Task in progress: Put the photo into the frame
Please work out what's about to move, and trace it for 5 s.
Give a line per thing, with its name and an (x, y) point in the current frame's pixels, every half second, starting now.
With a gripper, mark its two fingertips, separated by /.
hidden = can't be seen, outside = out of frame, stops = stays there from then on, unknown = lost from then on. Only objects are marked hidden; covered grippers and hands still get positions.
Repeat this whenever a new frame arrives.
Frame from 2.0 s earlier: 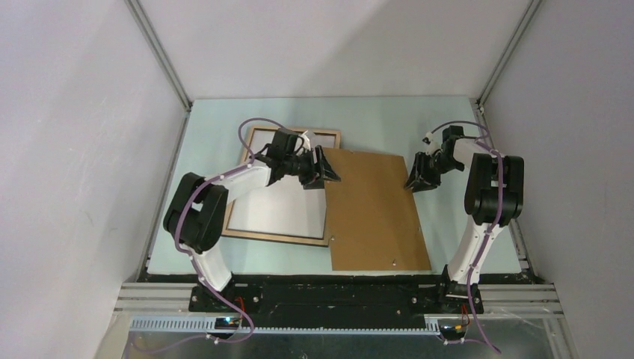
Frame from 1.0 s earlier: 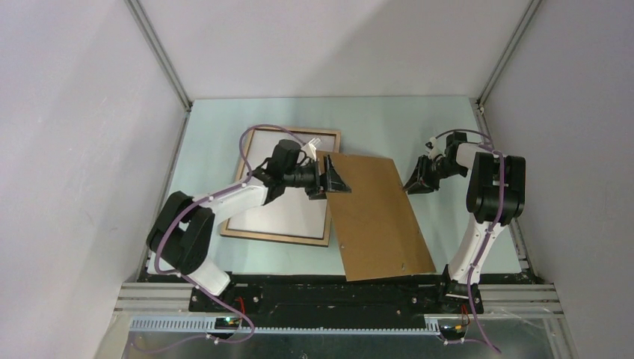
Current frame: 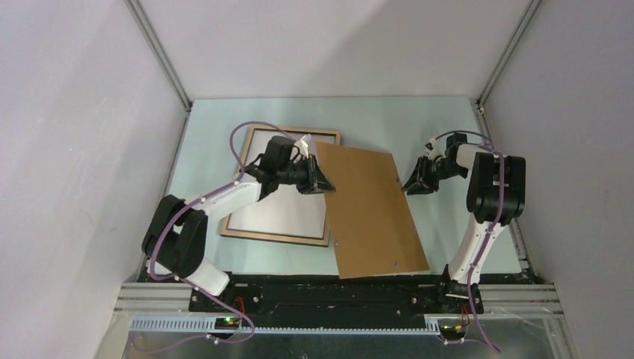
brown backing board: (369, 210) (371, 201) (372, 203) (373, 207) (371, 205) (355, 195) (331, 194) (324, 198) (323, 195) (318, 187) (321, 180)
robot's left gripper: (333, 189)/(334, 189) (339, 178)/(340, 178) (334, 184)/(342, 181) (333, 194)/(339, 192) (336, 189)/(336, 189) (317, 172)/(317, 172) (290, 178)/(290, 178) (284, 183)/(284, 183) (285, 178)/(285, 178) (279, 171)/(279, 171) (278, 165)/(278, 165)
robot's right gripper: (403, 190)/(407, 193) (409, 188)/(414, 192) (410, 190)/(415, 193) (412, 190)/(416, 194) (411, 191)/(415, 194) (408, 180)/(413, 184) (400, 172)/(405, 175) (381, 172)/(388, 176) (366, 184)/(371, 186) (365, 181)/(367, 182) (371, 173)/(372, 174)

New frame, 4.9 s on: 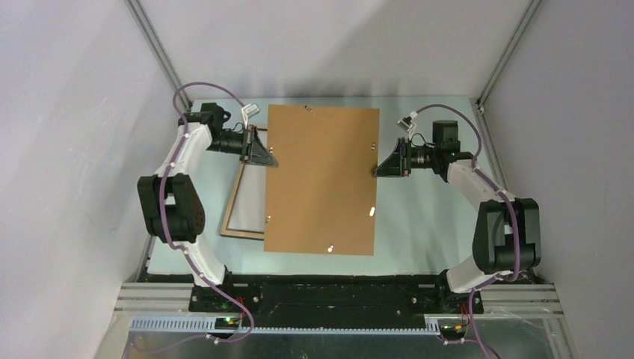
brown backing board: (321, 179) (323, 182) (326, 181) (332, 181) (339, 176) (345, 171) (347, 170) (355, 166) (365, 162) (372, 162) (374, 165)
wooden picture frame: (284, 184) (284, 184) (284, 184) (284, 184) (284, 184) (284, 184) (284, 184) (287, 184) (299, 183) (312, 181) (311, 181)
robot's left gripper: (278, 165)/(278, 165) (280, 166)/(280, 166) (283, 166)/(283, 166) (287, 166)/(287, 166) (276, 169)/(284, 166) (229, 172)/(247, 167) (221, 181)/(242, 177) (231, 191)/(251, 185) (253, 200)/(272, 198) (257, 194)/(277, 193) (255, 179)/(270, 177)
robot's right gripper: (371, 173)/(372, 174) (369, 177)/(369, 177) (365, 179)/(365, 178) (368, 174)/(368, 174) (375, 166)/(375, 166) (380, 163)/(380, 163) (384, 163)/(384, 163) (388, 162)/(388, 162) (401, 158)/(401, 158) (406, 160)/(406, 160) (407, 162)/(407, 162)

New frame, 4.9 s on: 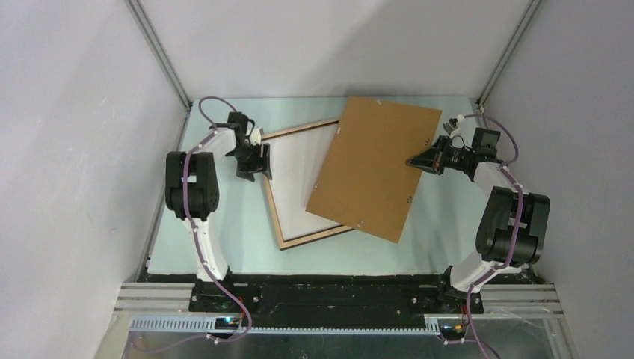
brown backing board: (373, 165) (374, 166) (374, 166) (372, 171) (370, 177) (361, 181) (349, 184) (336, 188) (334, 190) stops
wooden picture frame: (311, 181) (311, 181) (311, 181) (320, 190) (329, 199) stops
robot's left gripper: (255, 180)/(271, 178) (260, 181)/(270, 179) (265, 184)/(270, 183) (269, 186)/(273, 186) (281, 186)/(285, 186) (283, 188)/(291, 188) (276, 188)/(290, 187) (270, 186)/(284, 184) stops
robot's right gripper: (407, 162)/(407, 162) (408, 162)/(408, 162) (408, 163)/(408, 163) (409, 163)/(409, 163) (406, 168)/(406, 168) (389, 178)/(389, 178) (377, 179)/(377, 179) (368, 175)/(368, 175) (366, 176)/(366, 176) stops

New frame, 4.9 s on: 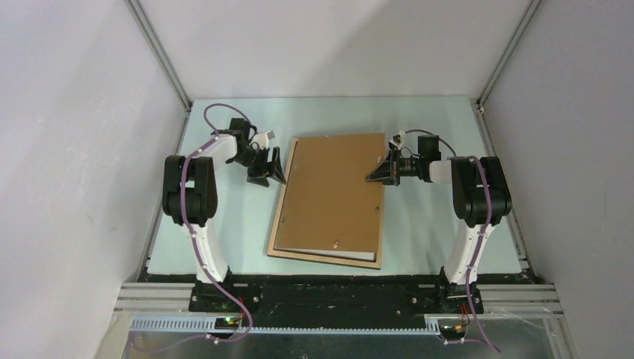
robot's right gripper: (366, 179)/(366, 179) (364, 181)/(364, 181) (363, 181)/(363, 181) (362, 182)/(362, 182) (362, 184)/(362, 184) (362, 184)/(362, 184) (362, 184)/(362, 184) (362, 184)/(363, 189) stops

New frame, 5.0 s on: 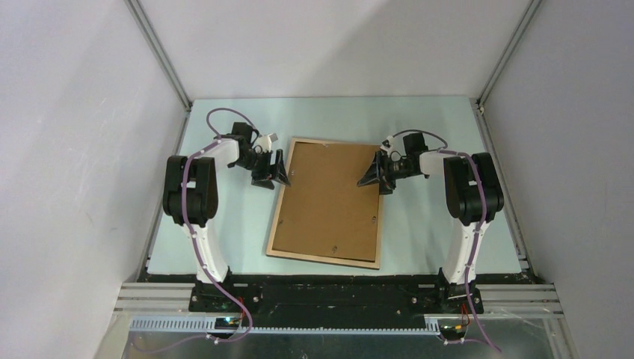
robot's left gripper: (275, 188)/(290, 185) (275, 188)/(290, 185) (275, 188)/(291, 185) (275, 188)/(291, 185) (273, 190)/(290, 187) (275, 197)/(289, 194) (277, 203)/(288, 201) (271, 187)/(286, 186) (278, 173)/(296, 177) (284, 177)/(301, 182) (286, 177)/(300, 182)
robot's right gripper: (357, 185)/(365, 192) (356, 187)/(366, 194) (358, 187)/(371, 193) (363, 187)/(377, 192) (373, 183)/(387, 185) (374, 190)/(384, 190) (379, 193)/(383, 193) (385, 192)/(388, 192) stops

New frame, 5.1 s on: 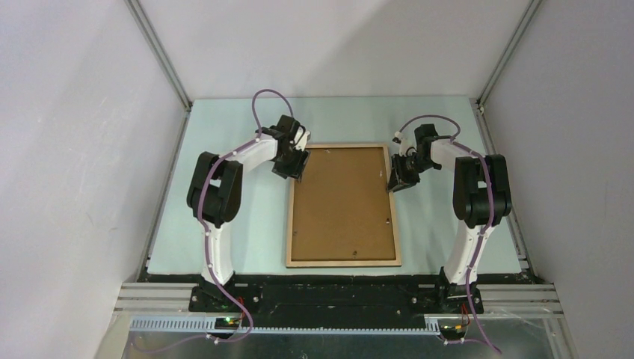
robot's left gripper: (287, 178)/(300, 181) (291, 179)/(297, 181) (289, 178)/(298, 181) (289, 176)/(298, 179) (290, 174)/(299, 177) (289, 174)/(299, 178) (291, 176)/(297, 178) (290, 175)/(299, 179) (281, 183)/(298, 192) (278, 210)/(295, 220) (279, 222)/(296, 235)

